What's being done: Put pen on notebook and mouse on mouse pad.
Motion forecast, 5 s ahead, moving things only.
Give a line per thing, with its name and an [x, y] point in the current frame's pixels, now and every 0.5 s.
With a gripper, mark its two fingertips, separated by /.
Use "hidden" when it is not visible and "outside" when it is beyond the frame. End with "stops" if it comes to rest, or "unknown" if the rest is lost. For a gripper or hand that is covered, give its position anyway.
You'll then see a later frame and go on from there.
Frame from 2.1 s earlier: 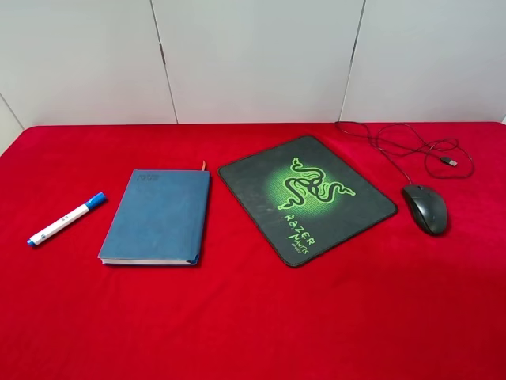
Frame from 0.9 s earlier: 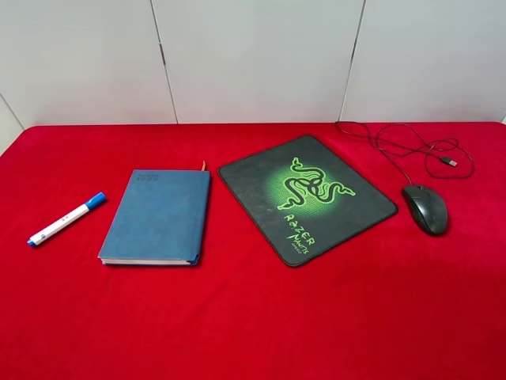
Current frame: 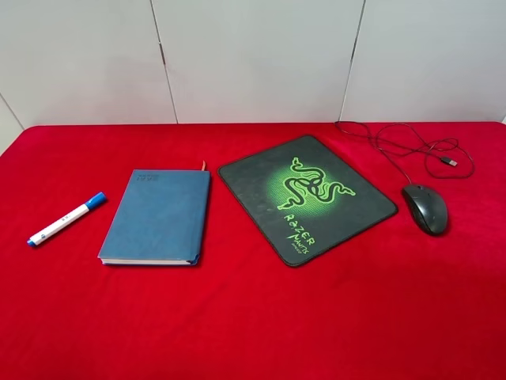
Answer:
white marker pen with blue cap: [66, 219] [66, 219] [66, 219] [66, 219] [66, 219] [66, 219] [66, 219] [66, 219] [66, 218] [63, 214] [49, 198]
left gripper: outside outside [0, 201]/[32, 222] [3, 188]/[53, 211] [14, 195]/[61, 220] [25, 199]/[69, 224] [31, 202]/[73, 227] [38, 205]/[78, 229] [53, 213]/[75, 227] [61, 214]/[69, 221] [47, 198]/[57, 204]

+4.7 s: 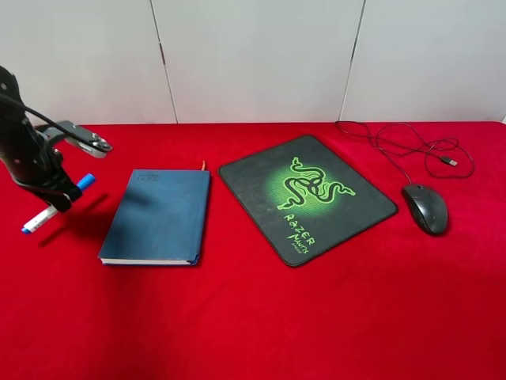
white marker pen with blue cap: [58, 204] [44, 193] [84, 202] [124, 211] [143, 215] [149, 217] [154, 217] stops
left gripper: [57, 204]/[66, 211] [42, 194]/[52, 200] [81, 203]/[92, 207] [120, 213]/[132, 214] [136, 219]/[152, 219] [140, 224]/[162, 221] [126, 221]/[181, 218] [118, 208]/[183, 205] [89, 184]/[162, 185] [22, 150]/[112, 149] outside

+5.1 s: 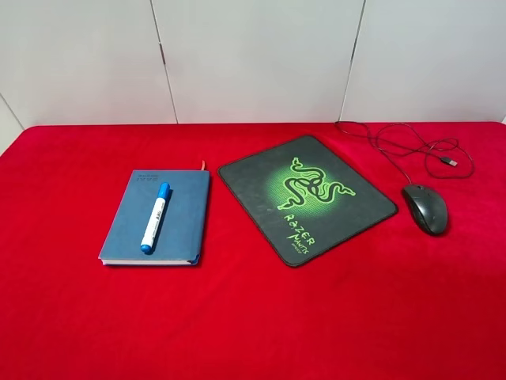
right gripper: outside outside outside outside outside outside outside outside [479, 159]/[504, 154] [436, 173]/[483, 166] [400, 192]/[459, 183]

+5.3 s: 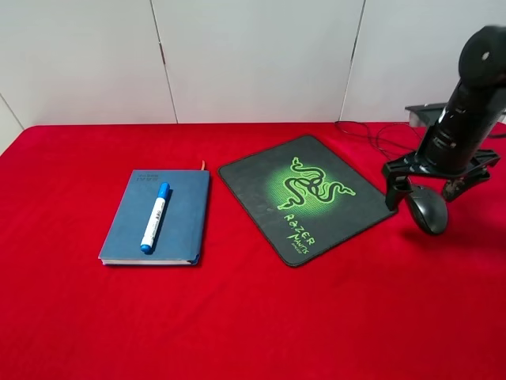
black wired mouse: [426, 209] [426, 209] [426, 209] [426, 209] [426, 209] [425, 209] [424, 209] [423, 199] [406, 183] [351, 180] [314, 172]
right gripper: [391, 210]/[447, 199] [397, 210]/[452, 203] [402, 201]/[457, 198] [397, 200]/[450, 198] [392, 214]/[443, 209] [403, 217]/[440, 211] [405, 218]/[441, 212] [405, 208]/[442, 203] [388, 191]/[427, 186] [334, 190]/[370, 181] [298, 181]/[332, 171]

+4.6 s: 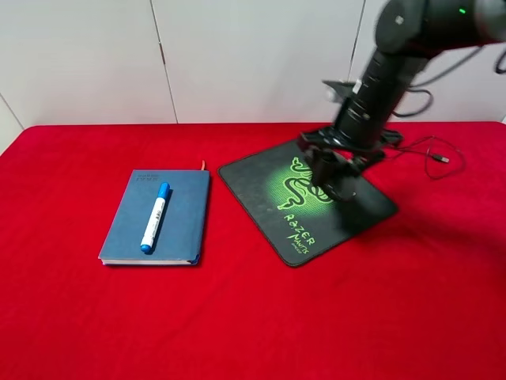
black wired mouse: [331, 175] [308, 171] [308, 174] [313, 182] [318, 184] stops
right gripper: [315, 185]/[350, 175] [292, 180]/[326, 170] [290, 183]/[324, 173] [291, 184]/[331, 171] [289, 184]/[334, 169] [292, 190]/[339, 174] [308, 179]/[359, 162] [327, 161]/[384, 142] [370, 166]/[429, 146] [441, 218]/[483, 204] outside

